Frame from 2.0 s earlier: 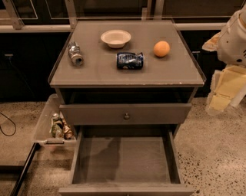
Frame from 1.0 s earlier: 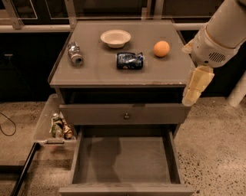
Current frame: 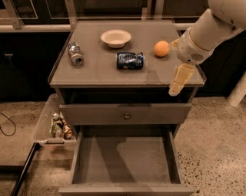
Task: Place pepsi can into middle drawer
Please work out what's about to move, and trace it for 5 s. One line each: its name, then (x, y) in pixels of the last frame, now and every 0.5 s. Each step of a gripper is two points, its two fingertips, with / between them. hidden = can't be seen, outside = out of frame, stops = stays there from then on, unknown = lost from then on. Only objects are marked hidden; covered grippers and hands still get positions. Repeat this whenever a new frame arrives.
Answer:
robot gripper with yellow fingers: (173, 94)/(168, 46) (167, 88)/(163, 42) (162, 83)/(158, 39) (154, 76)/(150, 36) (146, 74)/(143, 36) (141, 75)/(139, 39) (137, 76)/(136, 42) (136, 77)/(135, 44) (134, 74)/(133, 50) (132, 71)/(131, 54) (133, 70)/(133, 54)

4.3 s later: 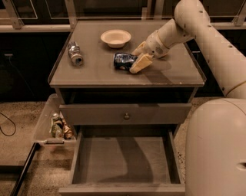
blue pepsi can: (127, 62) (128, 62) (129, 61) (131, 62) (135, 65) (145, 78) (155, 106) (153, 113) (150, 126) (146, 139) (144, 142)
robot gripper with yellow fingers: (132, 71)/(131, 54) (133, 71)/(132, 54) (134, 70)/(133, 54) (136, 71)/(135, 55) (141, 75)/(140, 56) (150, 90)/(149, 68) (158, 119)/(159, 97) (155, 126)/(157, 105) (152, 138)/(154, 118) (148, 149)/(150, 132) (146, 152)/(148, 134)

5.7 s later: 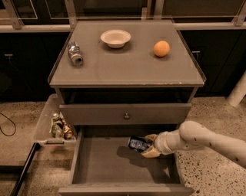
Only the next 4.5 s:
blue pepsi can: (140, 145) (138, 147) (136, 149) (135, 150) (135, 151) (134, 153) (134, 155) stops
robot gripper with yellow fingers: (142, 154)/(145, 137) (140, 156)/(143, 140) (138, 158)/(141, 142) (137, 160)/(140, 143) (136, 160)/(140, 144) (136, 162)/(139, 146) (135, 165)/(138, 148) (138, 173)/(143, 141) (141, 174)/(148, 139) (150, 172)/(156, 134)

